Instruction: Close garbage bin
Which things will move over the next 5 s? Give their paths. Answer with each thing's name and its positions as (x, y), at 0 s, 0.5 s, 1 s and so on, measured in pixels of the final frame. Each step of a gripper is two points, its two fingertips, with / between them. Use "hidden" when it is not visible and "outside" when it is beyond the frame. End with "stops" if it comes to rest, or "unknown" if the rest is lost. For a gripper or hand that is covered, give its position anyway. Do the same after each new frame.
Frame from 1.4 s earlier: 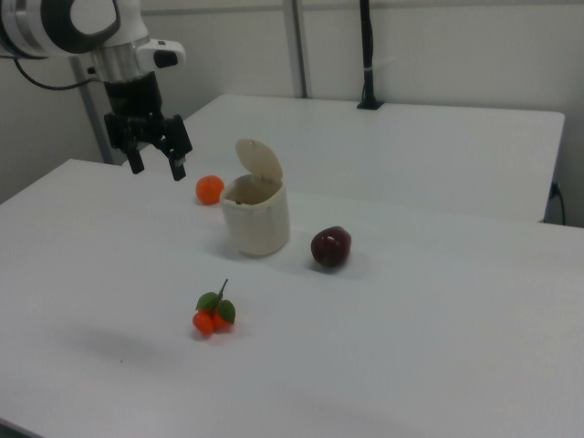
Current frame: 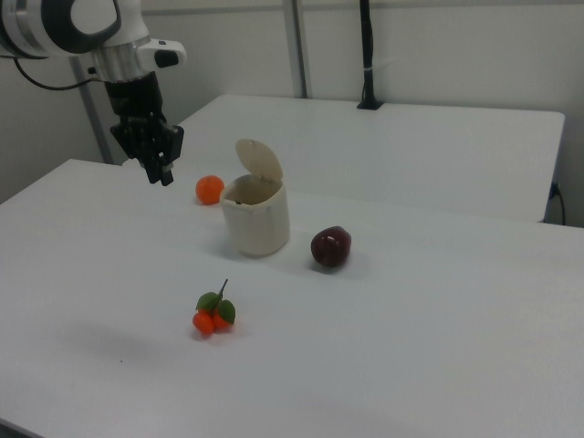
cream garbage bin lid: (259, 160) (259, 160) (259, 160) (259, 160) (259, 160) (259, 160) (259, 160) (258, 164) (257, 172) (255, 180) (253, 187)
black robot gripper: (154, 182)/(168, 184) (171, 171)/(181, 173) (188, 160)/(194, 161) (214, 144)/(219, 144) (236, 132)/(241, 132) (251, 129)/(256, 129) (256, 134)/(261, 134) (255, 145)/(259, 145) (250, 162)/(254, 162) (244, 178)/(249, 178) (241, 192)/(245, 192)

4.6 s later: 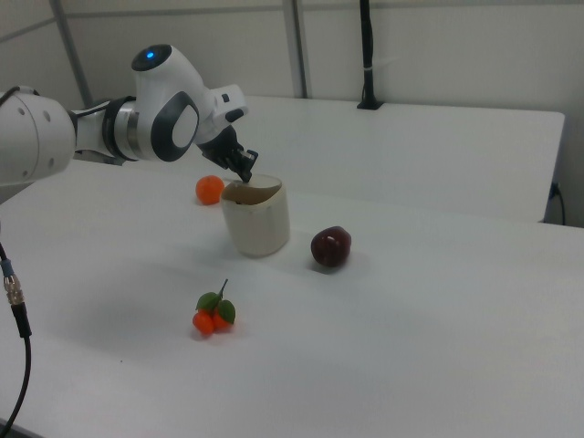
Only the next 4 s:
black robot gripper: (244, 181)/(248, 181) (240, 194)/(245, 194) (240, 197)/(245, 197) (241, 198)/(245, 199) (228, 194)/(233, 194) (215, 190)/(220, 190) (188, 186)/(197, 187) (158, 183)/(174, 185) (150, 175)/(189, 181)

